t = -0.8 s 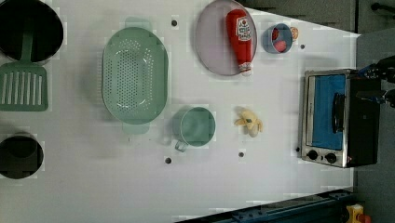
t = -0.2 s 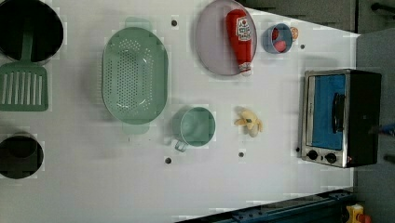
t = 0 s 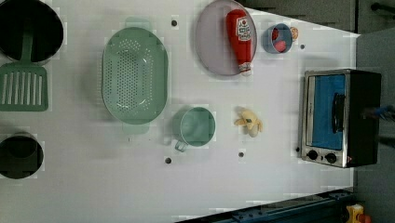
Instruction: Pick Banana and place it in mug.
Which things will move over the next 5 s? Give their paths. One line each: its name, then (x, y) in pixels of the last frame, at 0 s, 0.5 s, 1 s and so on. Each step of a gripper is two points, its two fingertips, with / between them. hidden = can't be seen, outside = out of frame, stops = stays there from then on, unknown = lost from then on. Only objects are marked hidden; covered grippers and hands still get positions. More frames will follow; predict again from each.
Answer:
peeled toy banana: (249, 123) (249, 123) (248, 122) (248, 122) (254, 121) (268, 120) (301, 120) (302, 127) (253, 136) (219, 132) (205, 127)
robot gripper: (362, 113)/(375, 139) (277, 128)/(296, 139) (262, 126)/(278, 133) (247, 125)/(259, 127) (247, 123)/(257, 124) (263, 123)/(270, 123) (295, 124)/(302, 125) (294, 131)/(303, 132) (246, 139)/(254, 142) (212, 135)/(220, 138) (201, 129)/(209, 133)

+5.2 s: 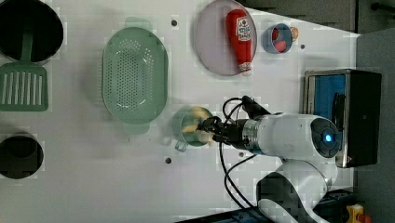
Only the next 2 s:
robot gripper: (197, 127)/(206, 131) (211, 120)/(229, 133) (275, 109)/(295, 132) (362, 99)/(373, 131) outside

